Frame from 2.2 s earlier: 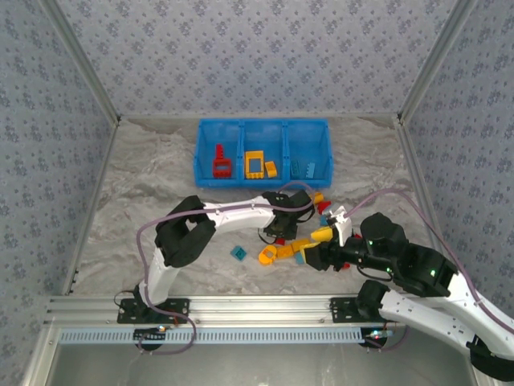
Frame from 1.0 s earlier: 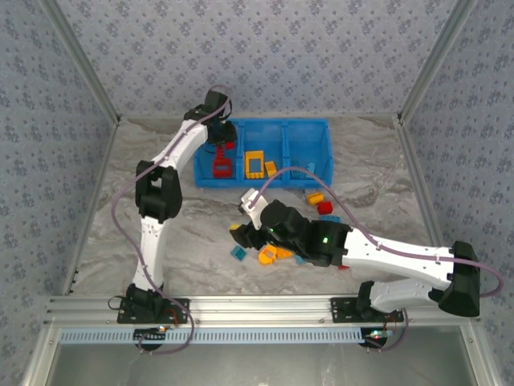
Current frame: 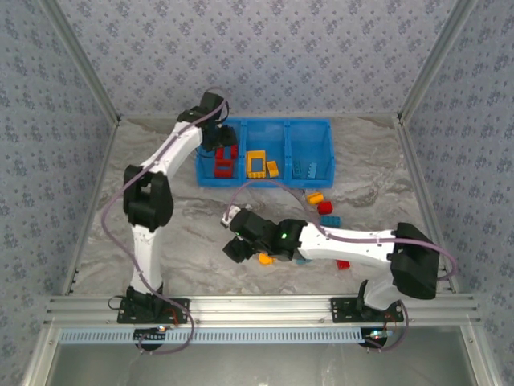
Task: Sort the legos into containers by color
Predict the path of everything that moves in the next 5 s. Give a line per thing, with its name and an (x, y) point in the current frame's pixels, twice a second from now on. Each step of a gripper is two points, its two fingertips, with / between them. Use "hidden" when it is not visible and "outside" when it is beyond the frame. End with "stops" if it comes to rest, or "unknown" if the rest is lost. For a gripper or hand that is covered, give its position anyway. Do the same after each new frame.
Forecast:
robot's left gripper: (218, 146)/(231, 142) (190, 173)/(207, 168) (176, 207)/(193, 205) (251, 202)/(271, 213) (291, 198)/(312, 210) (291, 205)/(313, 217) (268, 228)/(287, 238) (253, 246)/(270, 255) (257, 252)/(273, 263) (263, 252)/(271, 258) (259, 172)/(269, 174)
robot's right gripper: (229, 246)/(245, 229) (233, 260)/(245, 245) (234, 255)/(241, 249) (287, 184)/(296, 183) (306, 156)/(314, 157) (301, 159)/(314, 159) (303, 144)/(317, 144) (304, 241)/(314, 233) (305, 257)/(315, 247) (304, 258)/(314, 248) (287, 237)/(298, 228)

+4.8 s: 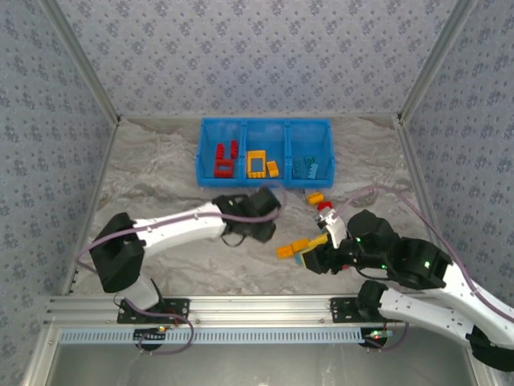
robot's left gripper: (258, 226)/(267, 231) (261, 151)/(271, 151) (265, 153)/(274, 153) (265, 154)/(278, 153) (263, 150)/(278, 149) (264, 199)/(282, 206) (253, 255)/(270, 267) (251, 256)/(268, 267) (265, 247)/(283, 260) (284, 202)/(305, 210) (285, 197)/(306, 205)
robot's right gripper: (300, 255)/(309, 245) (282, 221)/(295, 212) (280, 203)/(295, 195) (281, 205)/(297, 197) (295, 216)/(313, 212) (302, 261)/(323, 259) (295, 260)/(315, 257) (296, 261)/(312, 258) (304, 244)/(316, 243) (311, 165)/(322, 166) (306, 153)/(316, 154)

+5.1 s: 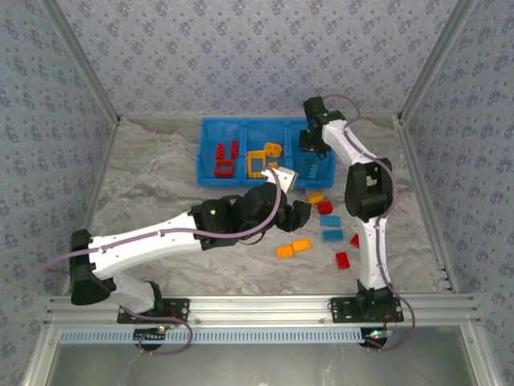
robot's left gripper: (285, 197)/(306, 205) (288, 196)/(309, 204) (287, 206)/(307, 213) (273, 234)/(287, 247) (278, 246)/(288, 261) (282, 249)/(286, 256) (265, 188)/(272, 193) (265, 140)/(272, 141) (257, 142)/(264, 143) (255, 143)/(267, 144) (261, 130)/(276, 132)
robot's right gripper: (306, 149)/(315, 149) (296, 147)/(310, 148) (305, 128)/(317, 128) (314, 203)/(327, 203) (320, 247)/(331, 246) (321, 250)/(331, 248) (304, 232)/(313, 229) (280, 202)/(293, 196) (286, 200)/(301, 193) (287, 203)/(302, 197) (304, 201)/(323, 199)

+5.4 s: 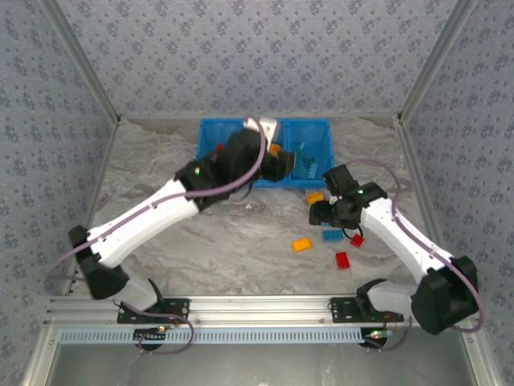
rectangular blue brick: (330, 220) hidden hidden hidden hidden hidden hidden (310, 148) stops
robot's left gripper: (267, 150)/(289, 155) (283, 227)/(302, 237) (284, 223)/(303, 233) (289, 217)/(309, 228) (281, 172)/(302, 179) (284, 171)/(304, 178) (283, 174)/(304, 181) (281, 177)/(301, 184) (277, 179)/(297, 185) (286, 200)/(304, 200) (310, 206)/(331, 201)
robot's right gripper: (316, 219)/(339, 222) (316, 220)/(343, 224) (320, 220)/(340, 223) (316, 210)/(334, 211) (303, 146)/(320, 151) (304, 132)/(316, 143) (306, 136)/(317, 149) (305, 126)/(318, 142) (319, 104)/(333, 116) (328, 171)/(345, 174) (328, 224)/(343, 221)

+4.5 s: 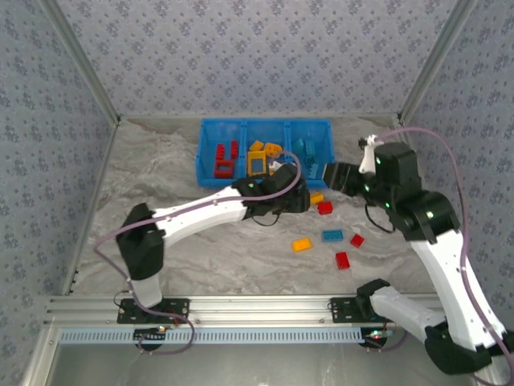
robot's left gripper: (285, 200)/(303, 200) (309, 206)/(331, 202) (314, 208)/(336, 203) (316, 210)/(336, 206) (318, 210)/(332, 207) (306, 217)/(319, 215) (283, 223)/(292, 222) (228, 181)/(238, 179) (211, 154)/(221, 152) (213, 144)/(222, 141) (217, 143)/(227, 140)
robot's right gripper: (328, 170)/(345, 173) (328, 224)/(343, 220) (327, 226)/(342, 222) (345, 229)/(362, 227) (355, 230)/(373, 228) (356, 229)/(374, 228) (348, 233)/(365, 230) (291, 234)/(304, 224) (257, 215)/(273, 205) (261, 212)/(277, 203) (270, 210)/(286, 203)

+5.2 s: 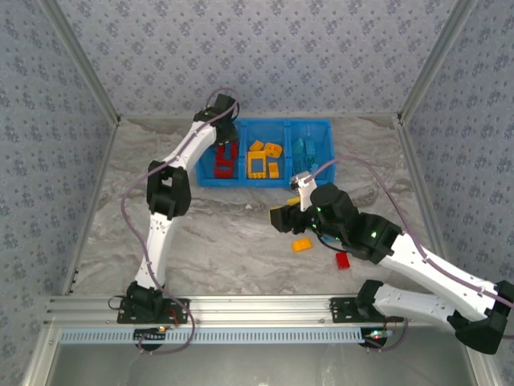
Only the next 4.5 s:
robot's left gripper: (218, 141)/(230, 137) (217, 139)/(233, 134) (199, 140)/(217, 133) (226, 199)/(246, 203) (262, 229)/(281, 242) (296, 251)/(311, 270) (302, 247)/(318, 267) (302, 243)/(318, 264) (297, 223)/(317, 243) (284, 186)/(306, 199)
robot's right gripper: (271, 210)/(288, 203) (259, 218)/(276, 206) (237, 213)/(255, 197) (301, 195)/(325, 189) (327, 213)/(351, 219) (329, 219)/(346, 233) (327, 224)/(338, 240) (326, 227)/(335, 240) (325, 197)/(331, 201) (317, 153)/(324, 153)

